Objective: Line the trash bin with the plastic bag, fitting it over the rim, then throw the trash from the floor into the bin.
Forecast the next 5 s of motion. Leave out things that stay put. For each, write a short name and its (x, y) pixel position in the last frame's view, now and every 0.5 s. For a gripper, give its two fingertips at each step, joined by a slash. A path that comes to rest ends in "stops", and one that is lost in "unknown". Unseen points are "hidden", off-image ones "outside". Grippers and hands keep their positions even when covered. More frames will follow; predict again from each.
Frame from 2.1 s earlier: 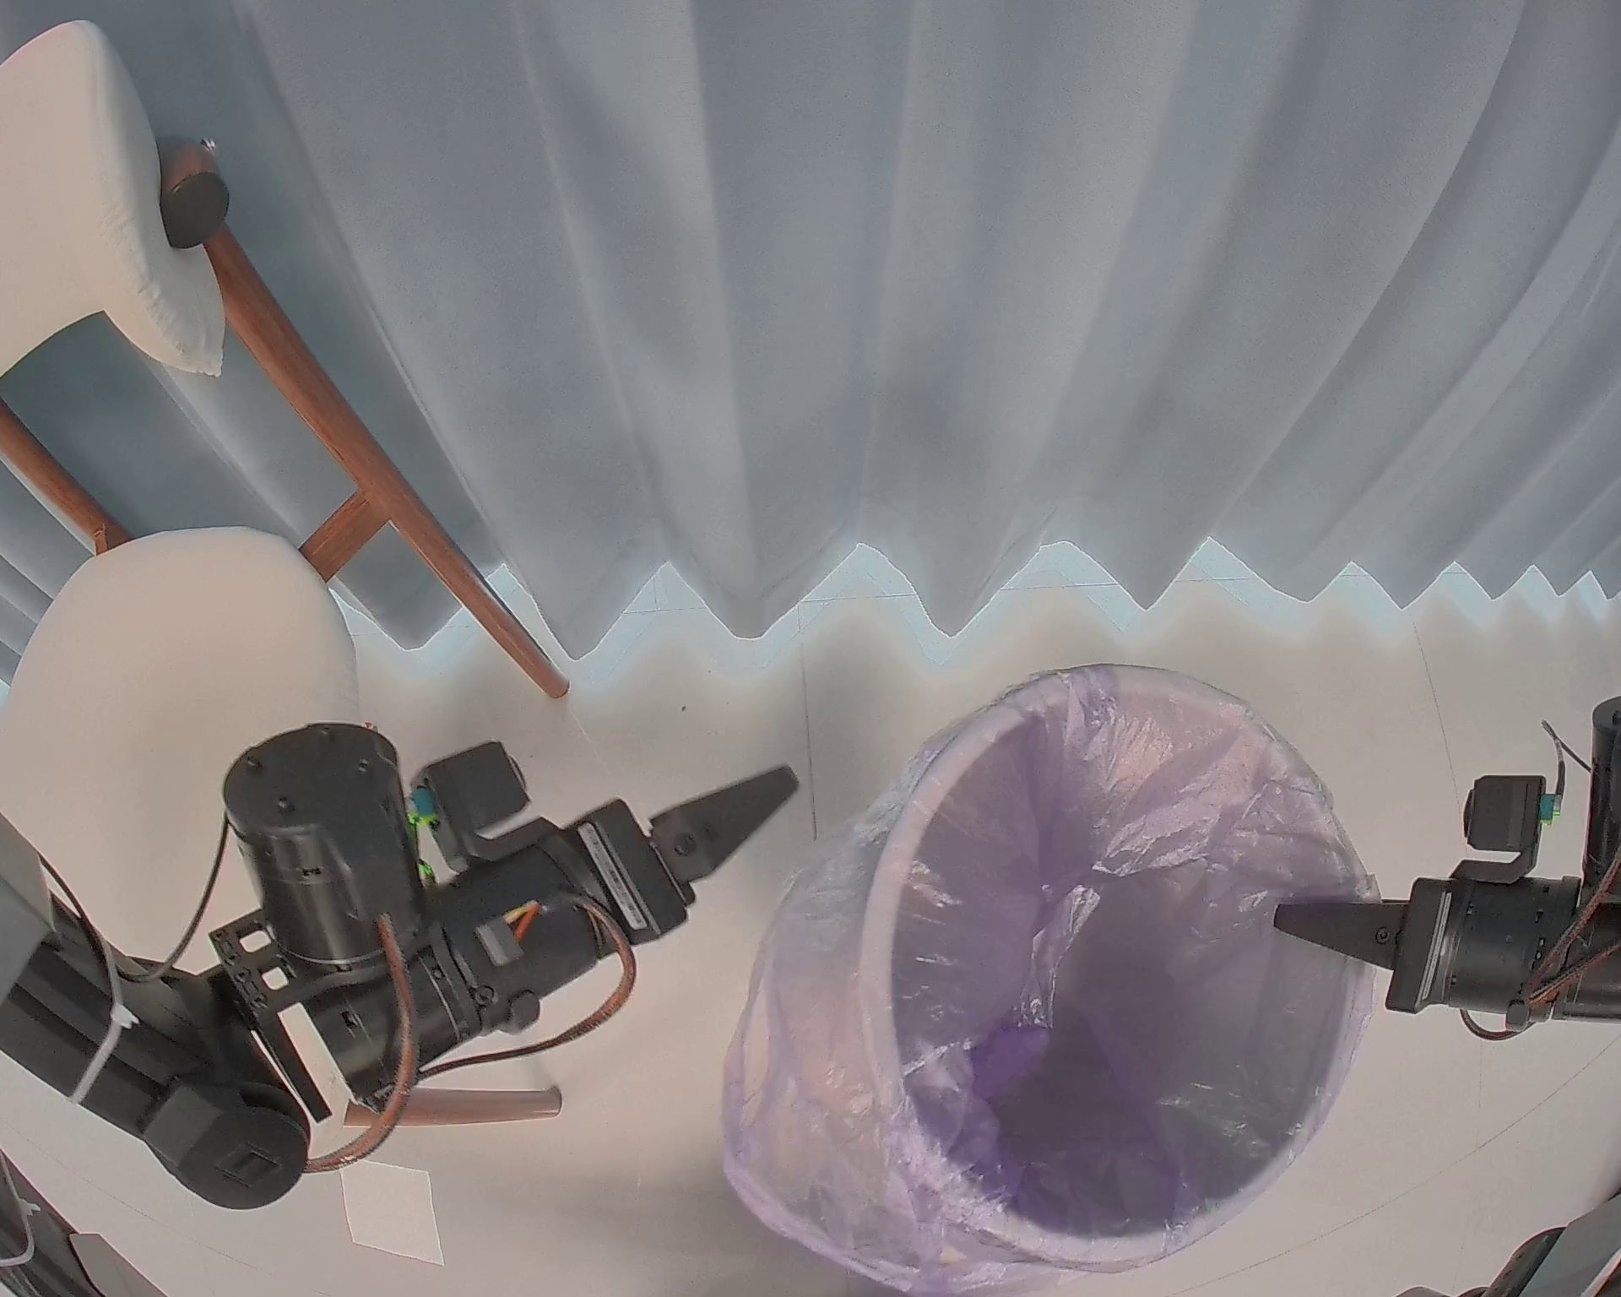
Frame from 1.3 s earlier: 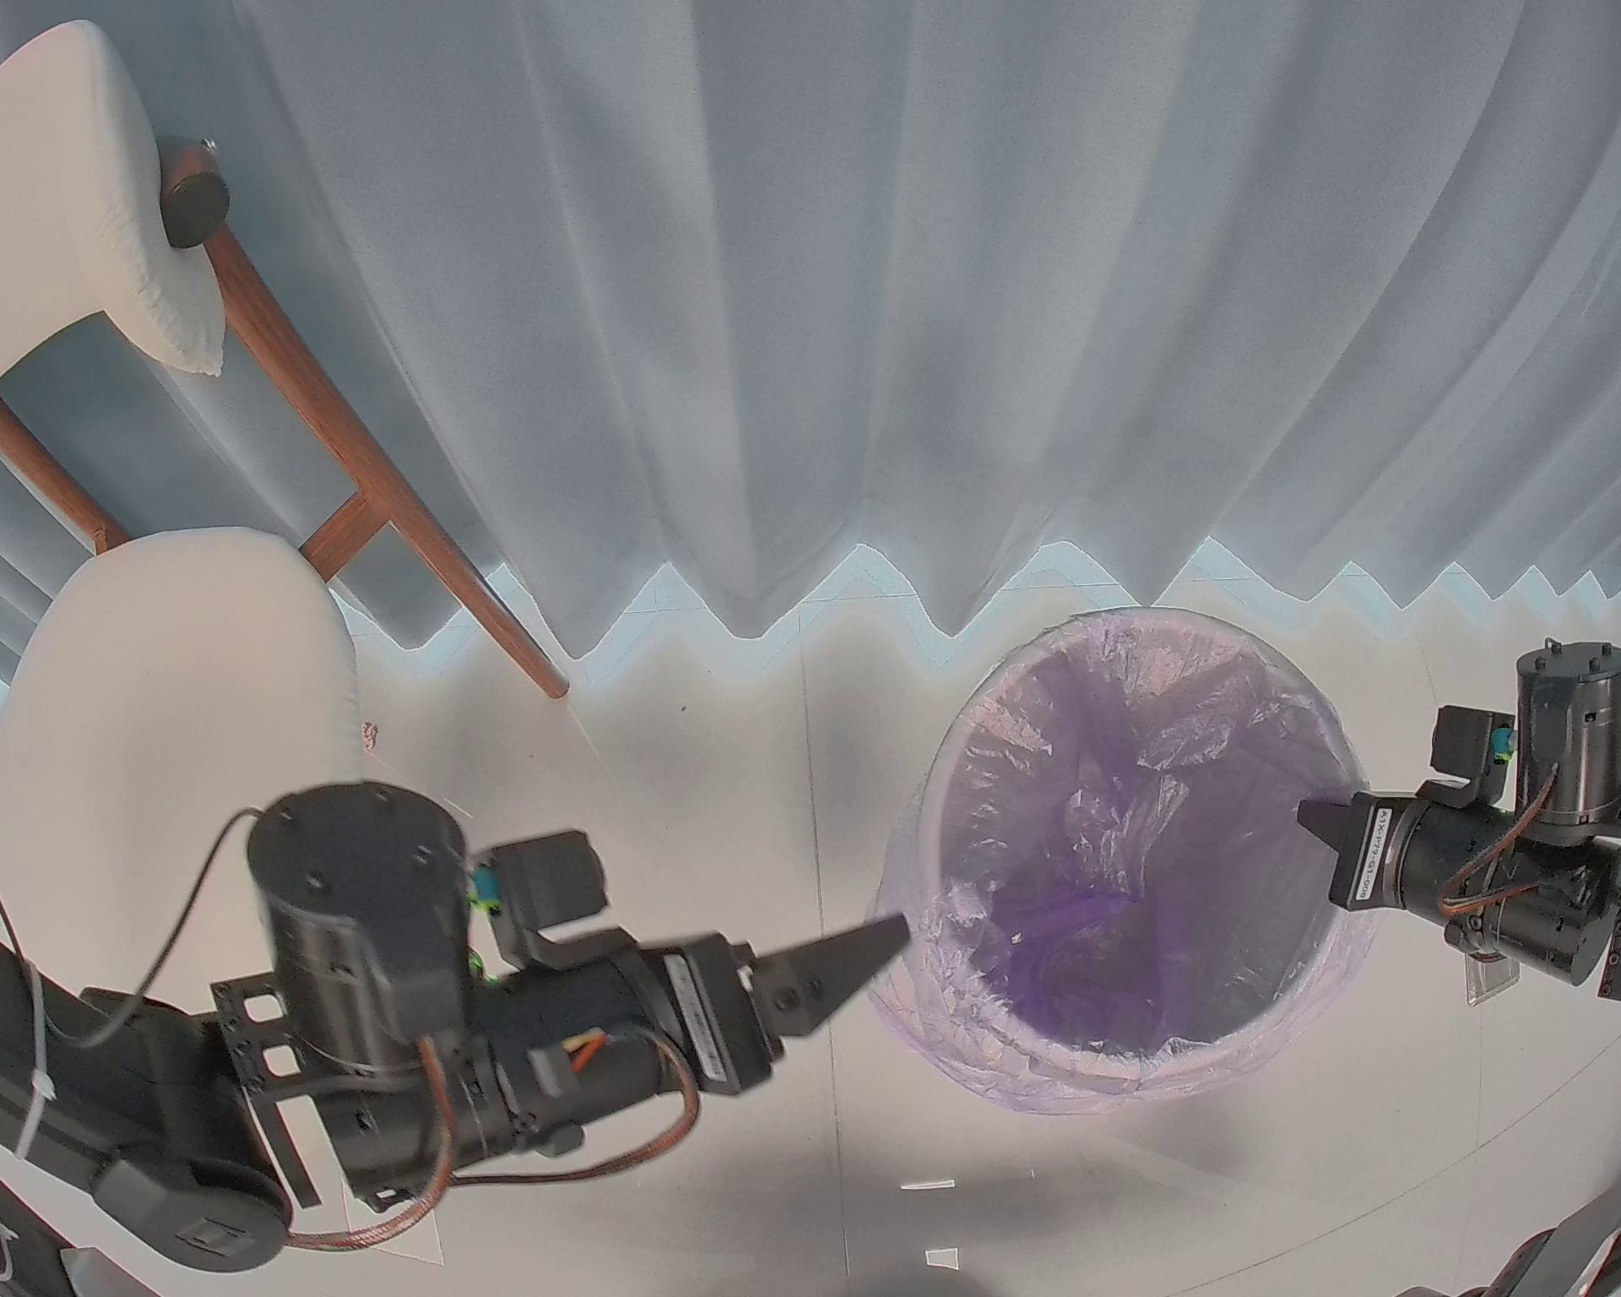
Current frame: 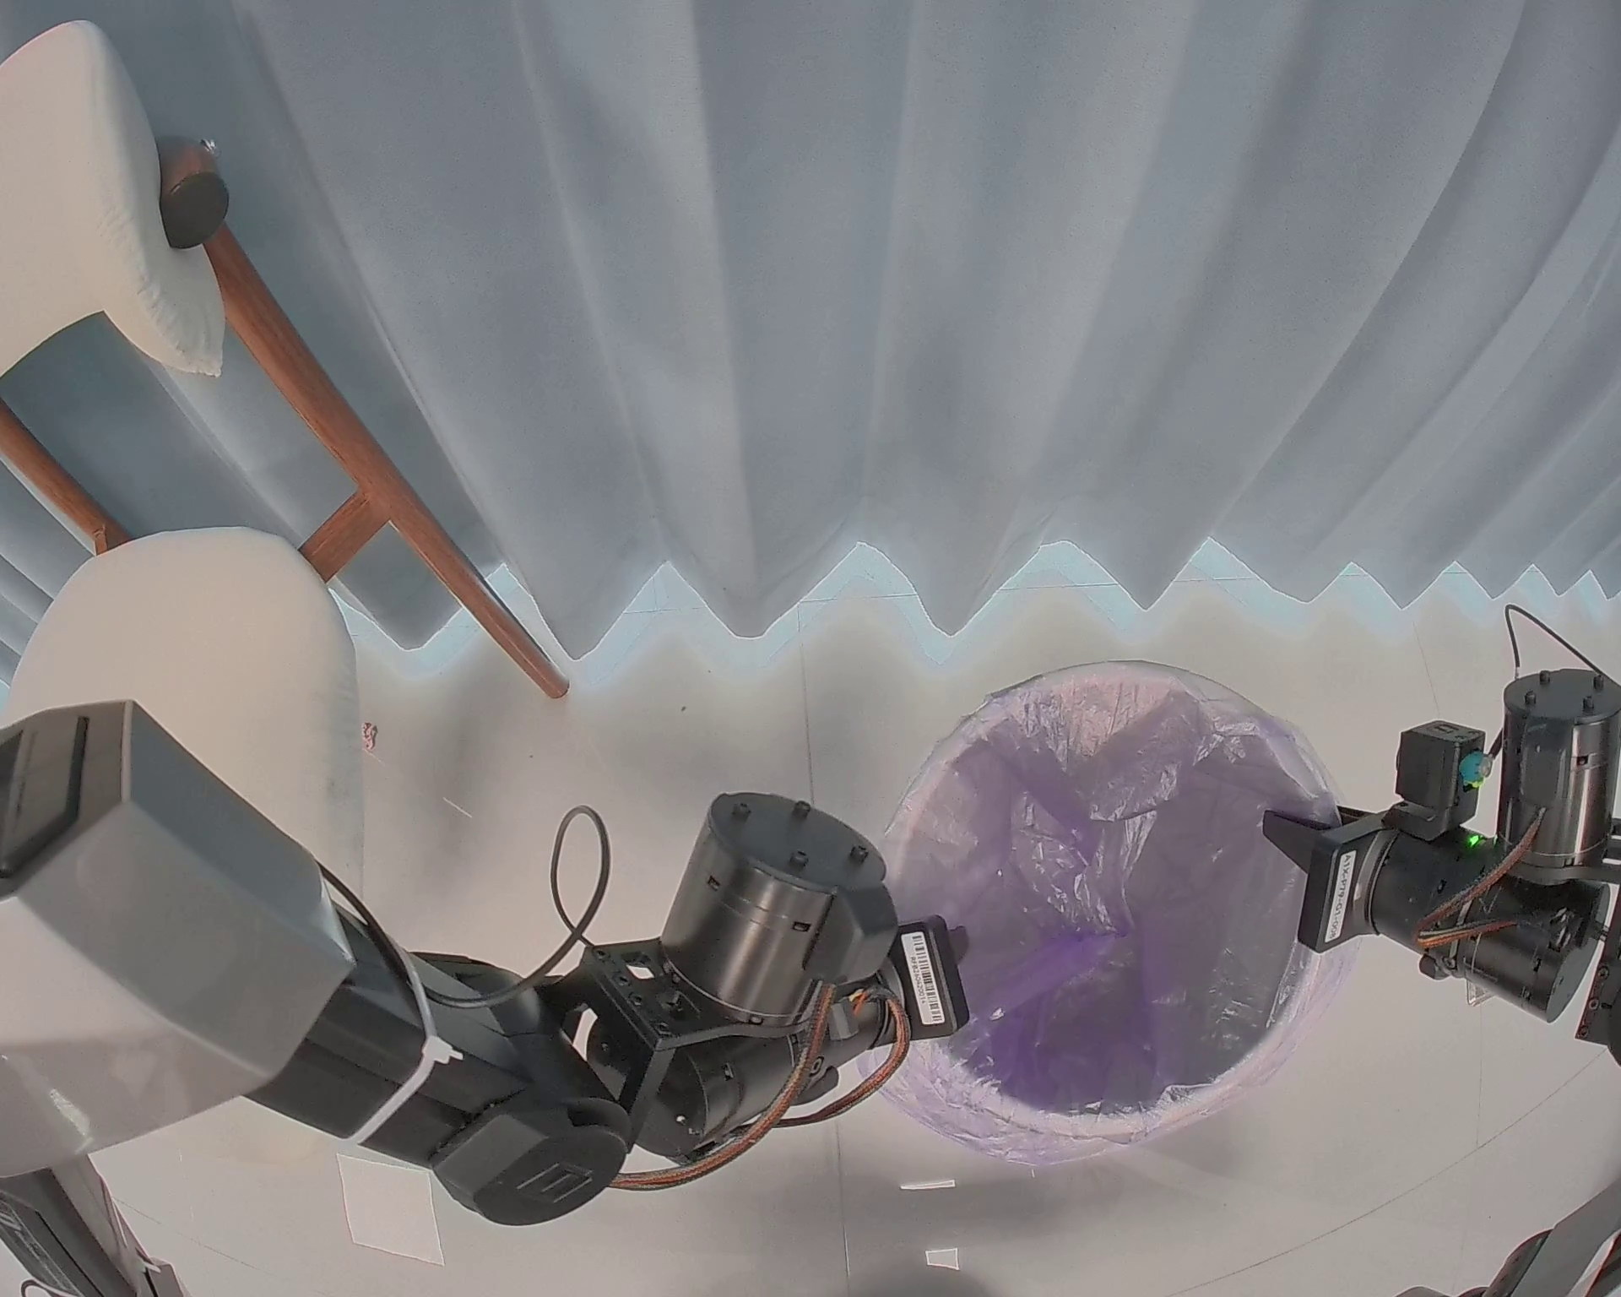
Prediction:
round trash bin: (1109, 902) (1100, 922) (1078, 916) (1051, 908) (981, 984) (960, 996) (959, 981) (960, 962) (959, 946) (951, 933) (931, 890)
purple plastic bag: (1107, 915) (1100, 931) (1078, 924) (1059, 911) (991, 986) (972, 1001) (972, 986) (966, 965) (957, 946) (948, 935) (924, 898)
robot's left gripper: (900, 943)/(960, 930) (913, 948)/(933, 944) (893, 937)/(912, 932) (861, 917)/(880, 913) (770, 926)/(786, 928) (757, 911)/(773, 912) (760, 889)/(776, 890) (763, 867)/(779, 868) (758, 855)/(773, 855) (754, 844)/(769, 845) (739, 816)/(756, 813)
robot's right gripper: (1266, 829)/(1283, 824) (1238, 820)/(1301, 798) (1212, 845)/(1327, 799) (1278, 785)/(1347, 811) (1328, 753)/(1378, 809) (1296, 872)/(1341, 904) (1264, 957)/(1315, 979) (1244, 965)/(1248, 967) (1229, 958)/(1233, 960) (1236, 926)/(1304, 958) (1387, 884)/(1431, 926)

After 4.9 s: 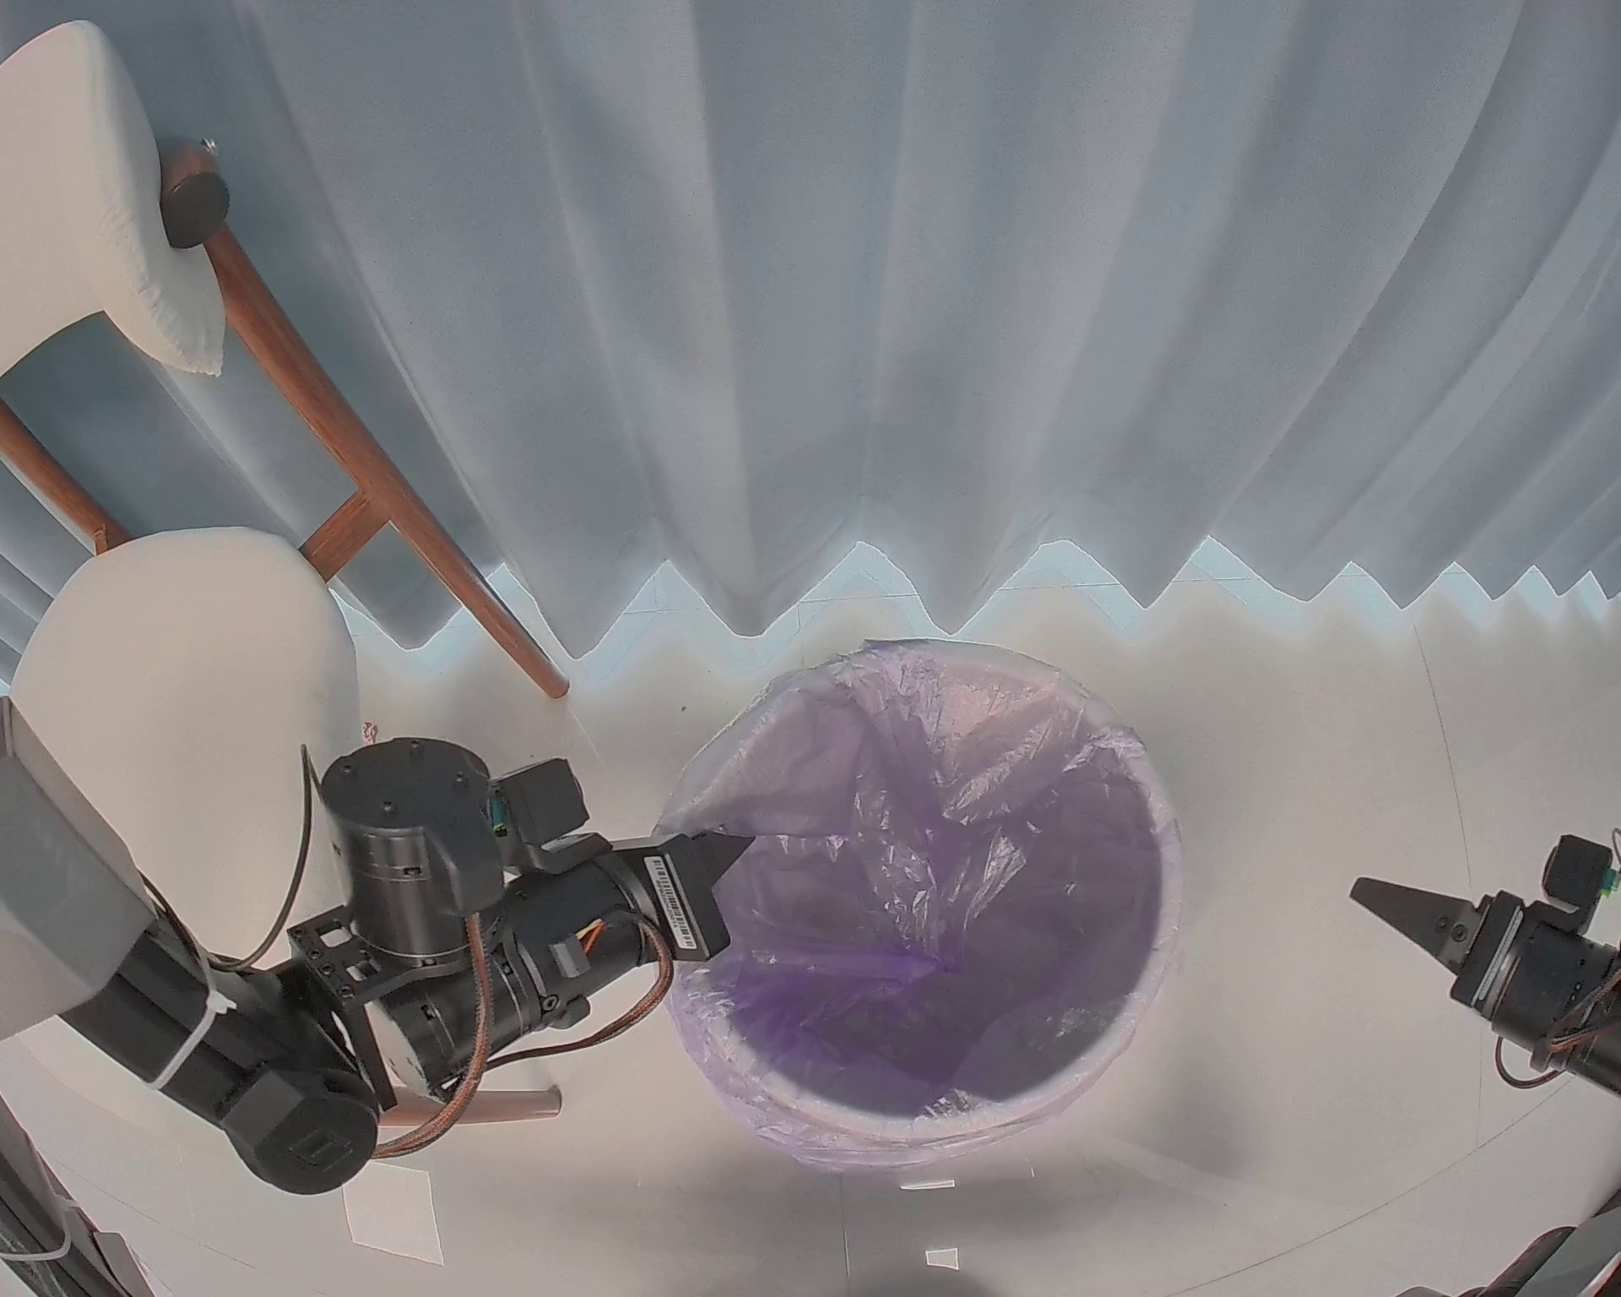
round trash bin: (927, 897) (941, 867) (921, 868) (899, 895) stops
crumpled white paper: hidden (1130, 942) (1130, 942) (1130, 942) (1130, 942) (1130, 942) (1130, 942) (1130, 942) (1138, 929) (1115, 899) (1071, 859)
robot's left gripper: (729, 823)/(745, 821) (774, 803)/(791, 800) (775, 796)/(791, 794) (725, 816)/(841, 801) (711, 744)/(837, 722) (725, 696)/(871, 681) (679, 590)/(842, 585) (597, 535)/(761, 520) (519, 561)/(678, 564) (462, 563)/(610, 561) (300, 628)/(422, 625)
robot's right gripper: (1355, 900)/(1404, 938) (1466, 839)/(1499, 882) (1476, 844)/(1516, 870) (1471, 853)/(1515, 875) (1434, 876)/(1491, 908) (1311, 890)/(1390, 918) (1178, 895)/(1262, 897) (1136, 922)/(1211, 920) (1164, 922)/(1169, 922) (1232, 823)/(1237, 825) (1205, 717)/(1210, 718)

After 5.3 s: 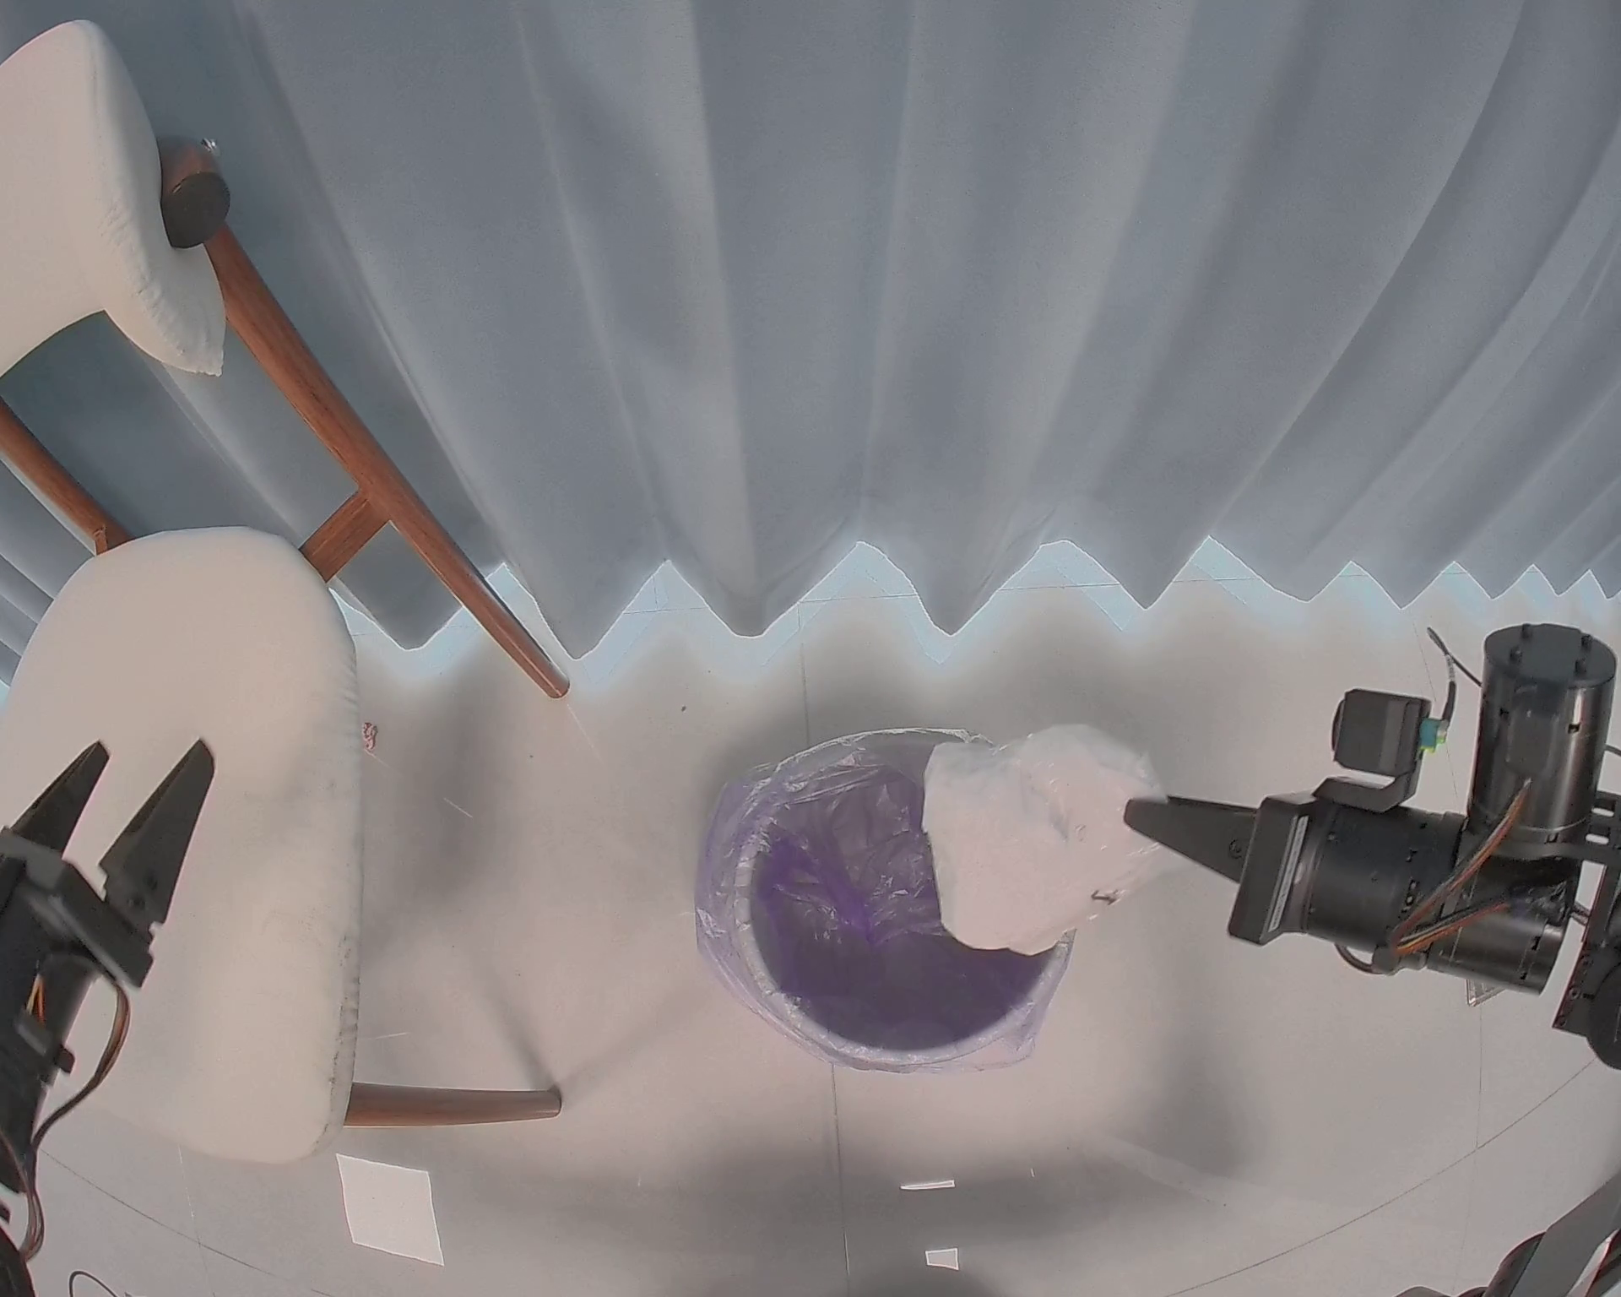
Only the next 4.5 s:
crumpled white paper: (1044, 836) (923, 883) (876, 892) (904, 894) (902, 912) stops
robot's left gripper: (98, 750)/(195, 754) (109, 1076)/(226, 1140) (81, 1092)/(200, 1156) (113, 1113)/(237, 1191) stops
robot's right gripper: (1131, 826)/(1138, 825) (987, 891)/(994, 889) (933, 890)/(940, 888) (951, 895)/(966, 891) (971, 894)/(1084, 863) (1280, 873)/(1373, 839) (1459, 1036)/(1544, 971) (1465, 1147)/(1551, 1053) (1493, 1122)/(1580, 1040) (1505, 1115)/(1590, 1036)

